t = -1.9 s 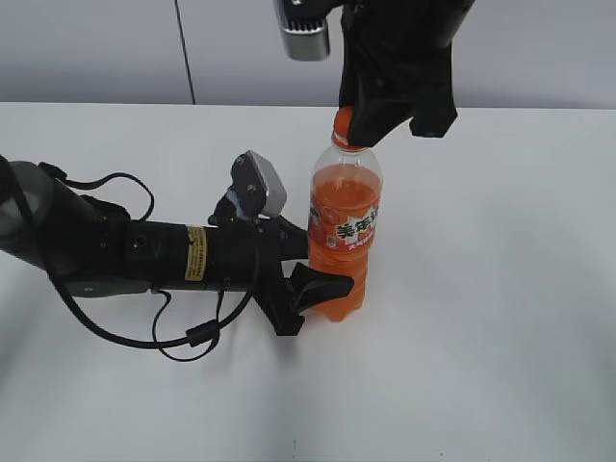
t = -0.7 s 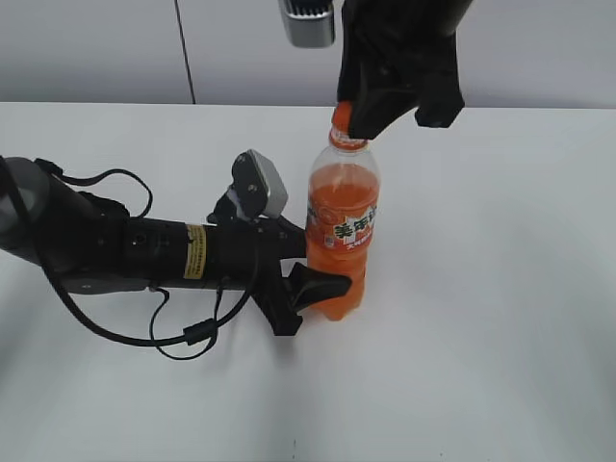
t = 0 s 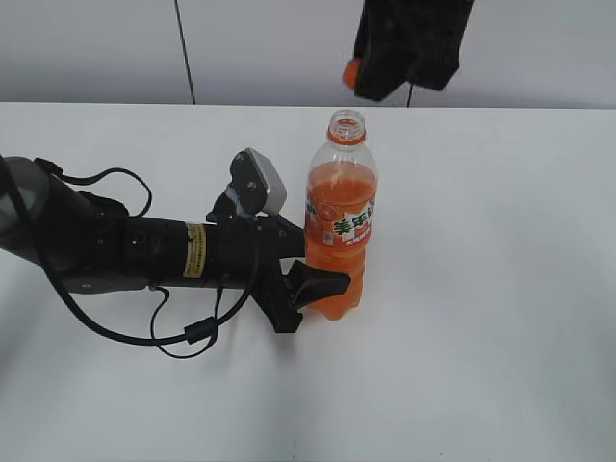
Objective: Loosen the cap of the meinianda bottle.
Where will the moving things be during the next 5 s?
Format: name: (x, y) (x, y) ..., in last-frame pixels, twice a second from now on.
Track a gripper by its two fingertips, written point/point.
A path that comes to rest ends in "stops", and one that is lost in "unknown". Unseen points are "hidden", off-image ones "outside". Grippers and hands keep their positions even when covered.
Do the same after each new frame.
orange bottle cap: (361, 74) (471, 24) (587, 12) hidden (577, 212) (562, 236) (543, 257) (519, 266) (513, 267) stops
robot's left gripper: (330, 255)/(344, 281) (330, 255)/(344, 281) (330, 255)/(344, 281) (330, 255)/(344, 281) (330, 255)/(344, 281) (330, 255)/(344, 281) (330, 255)/(344, 281) (330, 255)/(344, 281) (323, 255)/(341, 288) (289, 246)/(304, 285) (226, 211)/(242, 248)
robot's right gripper: (369, 95)/(366, 67) (463, 31)/(485, 16) (602, 17)/outside outside (555, 234)/(579, 234) (541, 255)/(561, 252) (541, 258)/(565, 253) (529, 262)/(569, 255) (523, 259)/(565, 253) (528, 246)/(570, 240) (533, 229)/(576, 224)

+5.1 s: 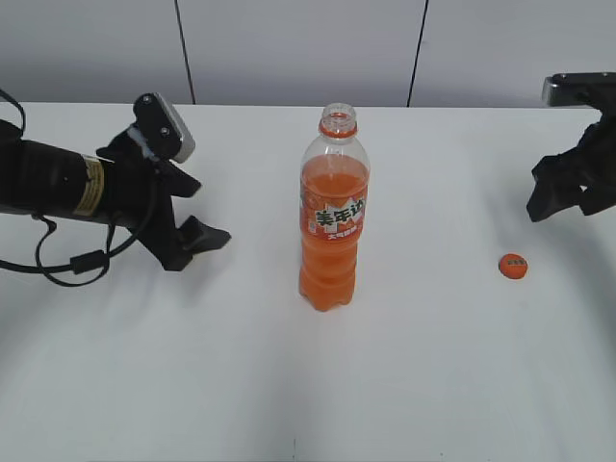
robot's left gripper: (210, 200)/(229, 237) (46, 107)/(91, 133) (14, 84)/(60, 105) outside/(24, 135) outside outside outside outside stops
robot's right gripper: (534, 221)/(578, 215) (571, 153)/outside (611, 88)/outside outside outside outside outside stops

